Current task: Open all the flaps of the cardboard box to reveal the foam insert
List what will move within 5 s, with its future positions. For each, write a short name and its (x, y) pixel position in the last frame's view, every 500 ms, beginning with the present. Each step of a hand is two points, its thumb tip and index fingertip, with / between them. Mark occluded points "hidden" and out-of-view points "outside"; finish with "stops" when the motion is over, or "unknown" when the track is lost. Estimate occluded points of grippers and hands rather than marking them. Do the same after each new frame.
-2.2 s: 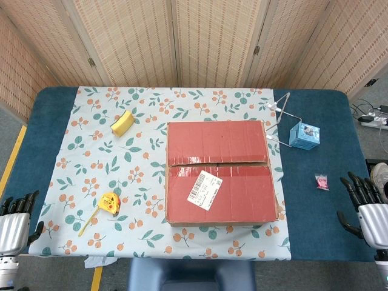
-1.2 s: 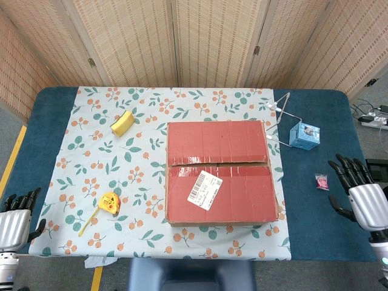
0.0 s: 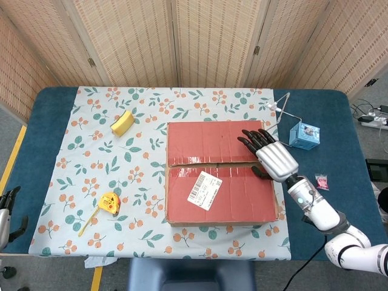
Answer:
red and brown cardboard box: (220, 173) (220, 173) (220, 173) (219, 157) (219, 166) (219, 170) stops
left robot hand: (25, 217)/(19, 187) (24, 216)/(19, 188) (24, 216)/(20, 189) (22, 215)/(19, 190) (22, 214)/(17, 186) (32, 212)/(30, 187) stops
right robot hand: (253, 167)/(238, 138) (251, 162)/(235, 128) (242, 131)/(230, 97) (255, 88)/(252, 52) (251, 98)/(249, 63) (256, 133)/(250, 108) (254, 146)/(243, 126) (254, 158)/(241, 140) (256, 165)/(241, 148) (257, 165)/(241, 148) (259, 172)/(240, 152)

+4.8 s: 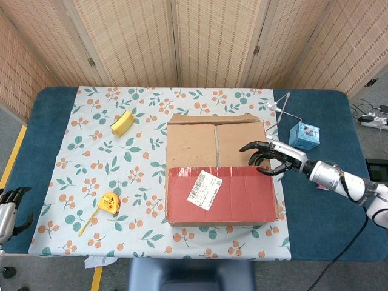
red and brown cardboard box: (219, 170) (219, 172) (219, 178) (218, 188) (216, 189) (216, 192) stops
left robot hand: (31, 213)/(30, 189) (33, 213)/(32, 188) (37, 213)/(36, 188) (41, 214)/(41, 189) (42, 213)/(44, 188) (40, 212)/(40, 188) (36, 213)/(37, 188) (33, 215)/(33, 189) (32, 213)/(31, 187) (33, 212)/(32, 186) (35, 211)/(33, 185)
right robot hand: (258, 169)/(240, 150) (262, 181)/(241, 156) (266, 214)/(239, 179) (267, 269)/(233, 220) (266, 256)/(236, 205) (233, 209)/(235, 198) (199, 188)/(202, 179) (197, 189)/(199, 179) (208, 186)/(210, 175) (222, 177)/(222, 164) (247, 169)/(251, 158)

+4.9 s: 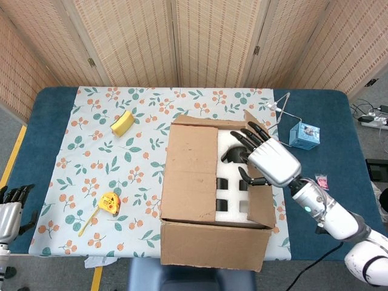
red and brown cardboard box: (217, 192) (225, 189) (221, 191) (222, 191) (224, 191) (224, 191) (224, 191) (224, 191) (223, 191) stops
left robot hand: (35, 212)/(34, 185) (33, 211)/(32, 185) (35, 211)/(33, 184) (57, 198)/(62, 168) (115, 184)/(131, 158) (172, 185)/(189, 170) (199, 182)/(215, 170) (206, 179)/(221, 168) (204, 178)/(219, 167) (207, 180)/(221, 170) (203, 176)/(217, 165)
right robot hand: (239, 168)/(242, 156) (280, 171)/(285, 164) (325, 189)/(324, 176) (352, 190)/(362, 161) outside outside outside outside outside outside outside

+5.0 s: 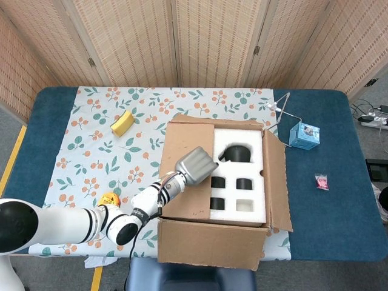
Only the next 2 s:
red and brown cardboard box: (221, 190) (219, 189) (219, 188) (212, 185) (211, 187)
left robot hand: (203, 176)/(217, 165) (197, 174)/(211, 161) (181, 165)/(194, 148) (143, 155)/(154, 133) (95, 152)/(104, 125)

